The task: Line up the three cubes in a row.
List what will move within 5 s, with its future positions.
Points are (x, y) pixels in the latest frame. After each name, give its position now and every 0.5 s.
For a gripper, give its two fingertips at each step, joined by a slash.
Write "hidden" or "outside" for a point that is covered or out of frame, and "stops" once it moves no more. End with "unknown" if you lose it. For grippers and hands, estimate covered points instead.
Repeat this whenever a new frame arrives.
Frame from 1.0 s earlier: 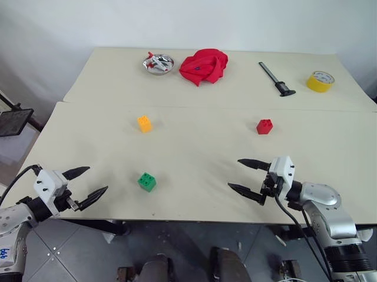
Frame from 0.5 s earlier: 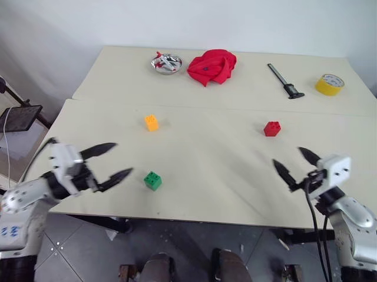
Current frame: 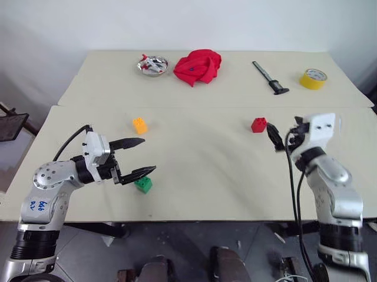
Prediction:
red cube: (259, 125) (262, 124) (227, 140) (223, 151) (218, 162) (218, 169) (218, 169) (218, 170) (220, 170) stops
green cube: (143, 184) (144, 184) (144, 184) (145, 183) (146, 183) (150, 181) (150, 181) (152, 180) (168, 174) (184, 168) (190, 165)
yellow cube: (140, 126) (140, 125) (140, 125) (142, 124) (143, 124) (147, 123) (147, 123) (147, 123) (149, 123) stops
left gripper: (145, 140)/(157, 167) (150, 145)/(160, 171) (142, 143)/(154, 167) (99, 161)/(117, 177) (55, 179)/(80, 186) (50, 184)/(75, 190) (127, 170)/(136, 194) (144, 172)/(153, 195) (163, 167)/(169, 185) (181, 161)/(184, 175) (161, 160)/(169, 171)
right gripper: (295, 116)/(267, 122) (265, 116)/(252, 123) (223, 133)/(218, 143) (229, 134)/(222, 149) (236, 136)/(227, 156) (241, 142)/(232, 166) (231, 164)/(232, 196) (233, 168)/(231, 199) (241, 167)/(237, 196) (249, 166)/(242, 193) (252, 157)/(242, 183)

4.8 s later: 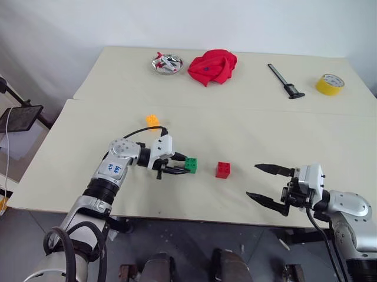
yellow cube: (152, 122) (152, 123) (151, 123) (151, 123) (153, 122) (150, 125) (140, 141) (136, 150) (135, 152) (144, 157) (157, 166)
left gripper: (189, 159)/(191, 171) (119, 162)/(135, 170) (76, 159)/(102, 164) (124, 132)/(147, 136) (143, 120)/(162, 120) (143, 123)/(158, 124) (138, 135)/(152, 144) (132, 143)/(148, 155) (130, 146)/(145, 157) (144, 151)/(152, 163) (156, 158)/(160, 175)
right gripper: (254, 166)/(246, 193) (249, 143)/(236, 168) (245, 129)/(230, 152) (245, 142)/(233, 167) (243, 147)/(232, 171) (242, 147)/(231, 171) (242, 149)/(230, 172) (242, 150)/(231, 174) (242, 151)/(231, 175) (244, 154)/(233, 179) (248, 159)/(239, 185)

